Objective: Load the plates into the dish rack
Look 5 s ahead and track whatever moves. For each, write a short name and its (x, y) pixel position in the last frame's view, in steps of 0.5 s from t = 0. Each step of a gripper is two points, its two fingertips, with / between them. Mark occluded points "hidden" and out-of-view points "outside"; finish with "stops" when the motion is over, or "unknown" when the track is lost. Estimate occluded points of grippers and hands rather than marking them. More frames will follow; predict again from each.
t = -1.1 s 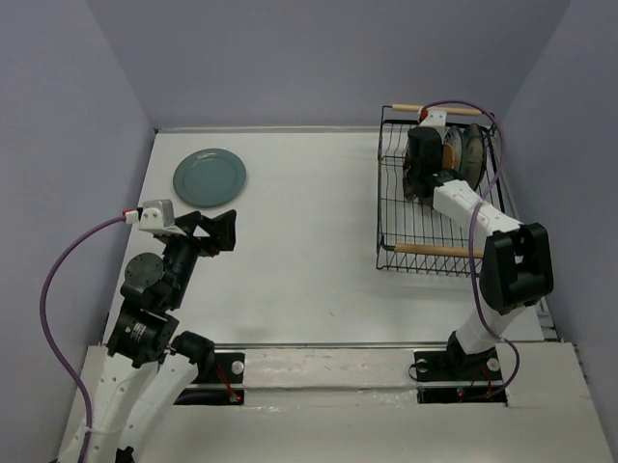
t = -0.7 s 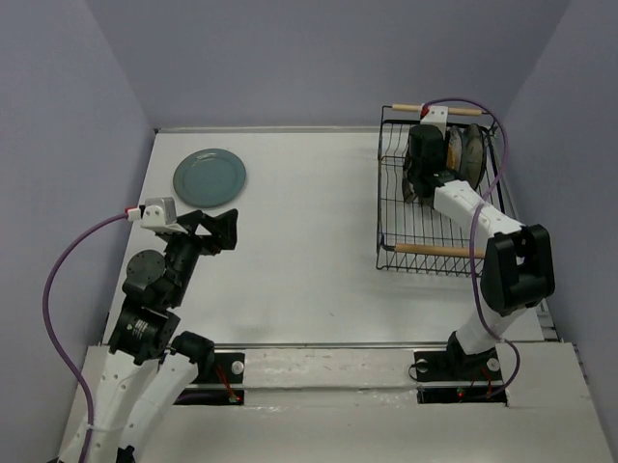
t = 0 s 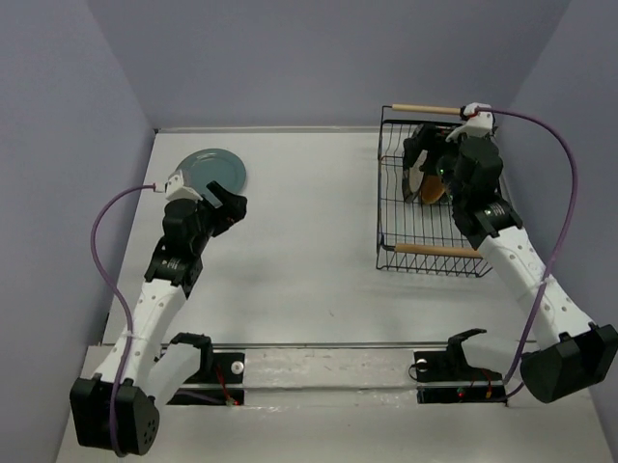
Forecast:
teal plate: (210, 177) (210, 177) (210, 177) (212, 176) (220, 160) (255, 171) (289, 199) (298, 206) (342, 172) (405, 120) (405, 142)
robot's left gripper: (219, 212)/(243, 198) (192, 230)/(201, 205) (199, 208)/(202, 187) (201, 192)/(201, 192) (206, 187)/(206, 187) (232, 193)/(232, 193) (253, 212)/(253, 212) (257, 214)/(258, 213) (232, 193)/(253, 193) (231, 225)/(257, 229) (233, 225)/(260, 231)
robot's right gripper: (404, 139)/(434, 142) (374, 183)/(398, 180) (361, 196)/(383, 191) (359, 197)/(380, 193) (341, 196)/(363, 190) (320, 177)/(342, 173) (317, 185)/(339, 183) (322, 199)/(322, 199) (344, 175)/(345, 174) (430, 117)/(431, 117) (421, 137)/(423, 137)

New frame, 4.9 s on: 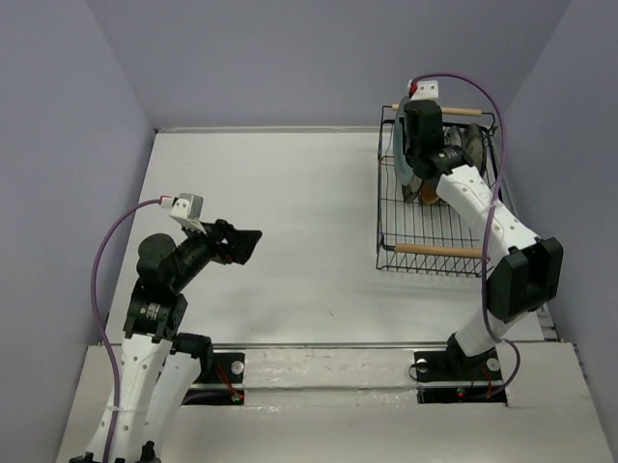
teal plate: (405, 141) (408, 153) (401, 161) (397, 161) (396, 160) (399, 161) (397, 160) (395, 158) (395, 159) (400, 160) (403, 160)
robot's right gripper: (422, 136)/(423, 136) (423, 141)/(424, 141) (416, 153)/(417, 153) (412, 156)/(414, 156) (407, 145)/(416, 145) (400, 138)/(420, 137) (407, 135)/(407, 135) (404, 128)/(404, 128) (401, 127)/(409, 127) (398, 128)/(417, 126) (398, 125)/(426, 122)

